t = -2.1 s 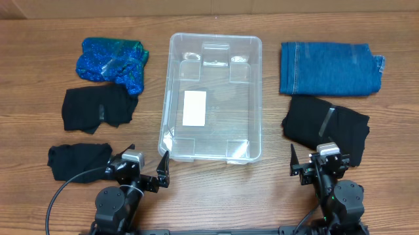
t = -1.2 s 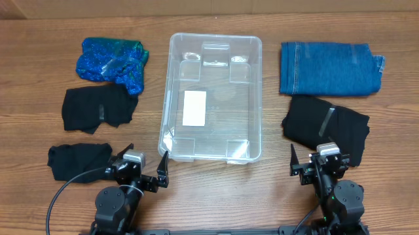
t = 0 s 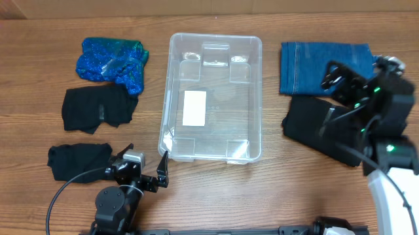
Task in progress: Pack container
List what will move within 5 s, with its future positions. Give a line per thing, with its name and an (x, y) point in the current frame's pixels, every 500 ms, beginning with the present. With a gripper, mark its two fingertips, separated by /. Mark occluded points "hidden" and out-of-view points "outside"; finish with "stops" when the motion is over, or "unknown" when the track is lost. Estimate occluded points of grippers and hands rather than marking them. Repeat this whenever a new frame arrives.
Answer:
folded blue jeans: (331, 69) (331, 69) (330, 69) (327, 68) (320, 60) (283, 42) (236, 61) (222, 80) (218, 94) (215, 108) (215, 110)
robot's right gripper: (330, 65)/(358, 82) (383, 80)/(403, 102) (376, 76)/(390, 95) (360, 70)/(368, 81) (358, 58)/(360, 61) outside (254, 17)/(256, 17) (214, 67)/(217, 63) (215, 83)/(217, 80) (211, 64)/(233, 45) (213, 93)/(213, 93)

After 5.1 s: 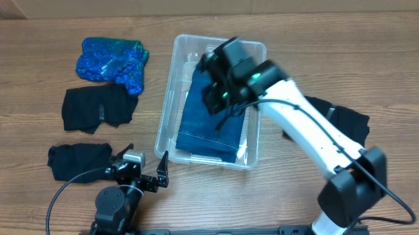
large folded black garment: (326, 129) (326, 129) (326, 129) (326, 129) (326, 129) (326, 129) (326, 129) (324, 126) (297, 81) (270, 36) (229, 30)
robot's right gripper: (205, 102)/(205, 102) (188, 136)/(188, 136) (202, 140)/(202, 140) (250, 83)/(250, 83) (383, 109)/(383, 109) (385, 119)/(394, 135) (366, 122)/(381, 148) (348, 115)/(360, 137) (340, 122)/(341, 124) (336, 48)/(337, 49) (234, 11)/(235, 13)

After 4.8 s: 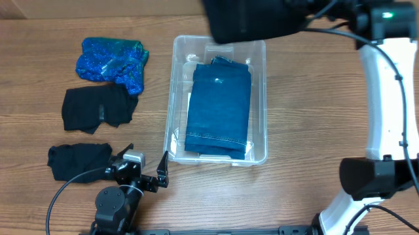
large folded black garment: (254, 9) (206, 55) (217, 73) (219, 77) stops
robot's left gripper: (133, 146)/(166, 152) (133, 146)/(166, 152) (133, 146)/(166, 152) (133, 146)/(166, 152) (133, 146)/(166, 152) (133, 146)/(166, 152) (133, 146)/(166, 152) (142, 146)/(173, 153) (82, 118)/(131, 121) (59, 84)/(104, 73) (25, 68)/(55, 51)
robot's right gripper: outside (223, 43)/(224, 45) (232, 45)/(254, 67) (253, 45)/(253, 45) (242, 74)/(242, 74) (266, 57)/(266, 57) (329, 158)/(329, 158) (301, 175)/(340, 164) stops

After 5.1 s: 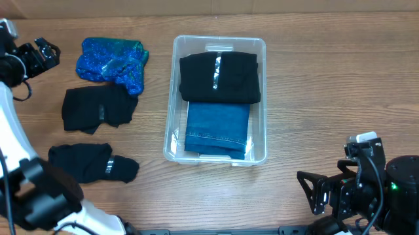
blue-green sequin garment: (113, 62) (113, 62) (117, 62) (116, 63) (121, 62) (123, 49) (108, 20) (121, 20) (144, 36) (170, 65) (203, 79)
robot's left gripper: (31, 66)/(59, 50) (64, 76)/(85, 63) (84, 70)/(104, 60) (71, 78)/(92, 65) (88, 70)/(105, 57) (109, 63)/(109, 63) (77, 2)/(78, 1) outside (105, 13)/(105, 13) (144, 56)/(145, 56) (168, 69)/(169, 70)

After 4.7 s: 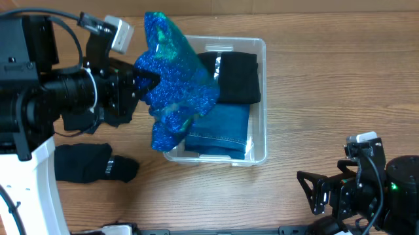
blue-green sequin garment: (177, 82) (221, 77) (238, 110) (227, 120) (218, 129) stops
narrow rolled black garment: (92, 163) (92, 163) (92, 163) (92, 163) (92, 163) (92, 163) (92, 163) (92, 163) (90, 161) (87, 153) (75, 137)
robot's left gripper: (154, 77)/(155, 77) (204, 70)/(205, 70) (229, 97)/(230, 97) (208, 124)/(229, 115) (178, 126)/(207, 124) (111, 123)/(111, 123) (78, 176)/(78, 176) (45, 201)/(57, 164) (58, 183)/(71, 152) (70, 154)/(70, 153) (57, 128)/(57, 127)

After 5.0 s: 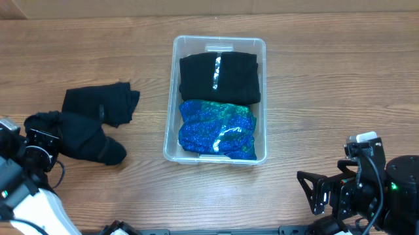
narrow rolled black garment: (75, 137) (138, 108) (174, 90) (184, 95) (192, 99) stops
small folded black garment: (100, 107) (100, 107) (100, 107) (100, 107) (100, 107) (100, 107) (100, 107) (100, 107) (116, 101) (125, 94) (205, 73)
robot's left gripper: (57, 128)/(57, 127) (107, 73)/(108, 72) (169, 71)/(170, 70) (194, 76)/(195, 76) (180, 71)/(204, 67) (82, 58)/(119, 43) (26, 113)/(43, 89) (60, 124)/(79, 106) (88, 107)/(98, 99) (103, 87)/(103, 86) (137, 19)/(138, 19)

